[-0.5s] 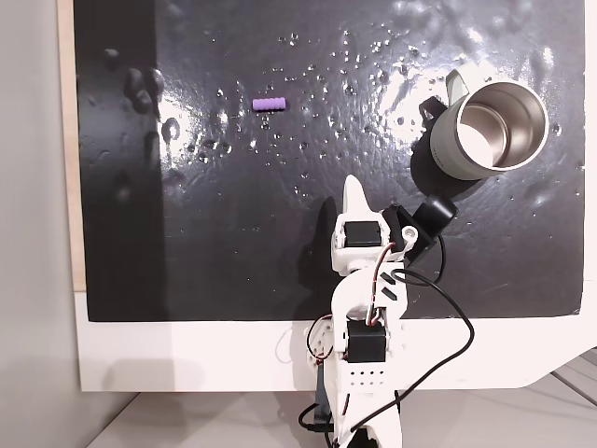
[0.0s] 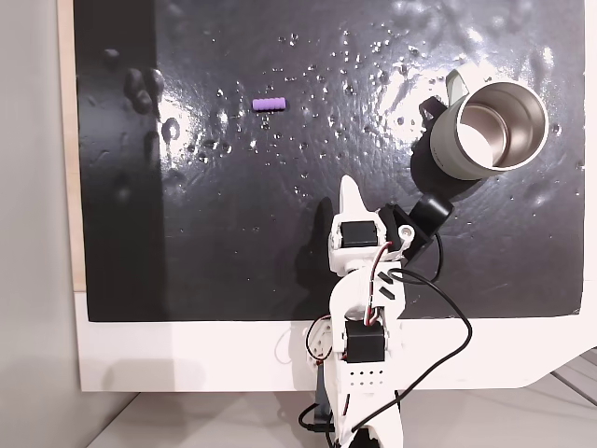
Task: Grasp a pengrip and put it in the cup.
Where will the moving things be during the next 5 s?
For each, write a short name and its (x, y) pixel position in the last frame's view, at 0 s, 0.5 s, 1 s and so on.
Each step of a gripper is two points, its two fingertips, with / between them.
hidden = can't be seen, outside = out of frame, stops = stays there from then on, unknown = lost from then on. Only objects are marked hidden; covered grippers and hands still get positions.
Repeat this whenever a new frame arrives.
purple pen grip: (269, 105) (269, 105) (269, 105) (269, 105) hidden hidden hidden hidden (293, 48) (342, 64) (425, 92)
gripper: (355, 181)/(355, 181) (358, 186)/(358, 186) (342, 147)/(343, 132) (297, 112)/(304, 77) (271, 125)/(276, 83) (272, 126)/(275, 90) (275, 121)/(276, 96) (278, 108)/(279, 106) (277, 47)/(277, 44) (399, 68)/(400, 65) (520, 105)/(521, 103)

